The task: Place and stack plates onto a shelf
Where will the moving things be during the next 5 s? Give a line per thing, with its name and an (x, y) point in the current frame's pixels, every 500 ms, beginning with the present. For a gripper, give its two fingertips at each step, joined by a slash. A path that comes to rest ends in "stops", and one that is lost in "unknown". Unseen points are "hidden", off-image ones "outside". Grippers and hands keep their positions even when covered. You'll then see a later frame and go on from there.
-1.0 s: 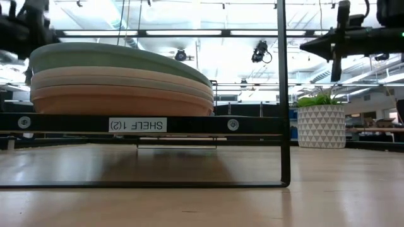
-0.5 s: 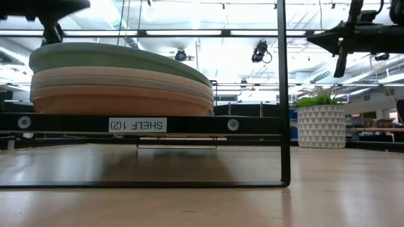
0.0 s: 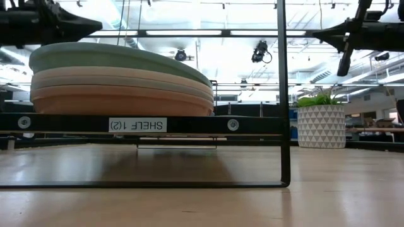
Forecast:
robot's left gripper: (99, 25)/(99, 25) (107, 51)/(107, 49) (105, 70)/(106, 69) (106, 67)/(106, 66) stops
robot's right gripper: (312, 35)/(312, 35) (312, 72)/(312, 73) (312, 75)/(312, 76) (312, 74)/(312, 74) (313, 78)/(313, 79) stops

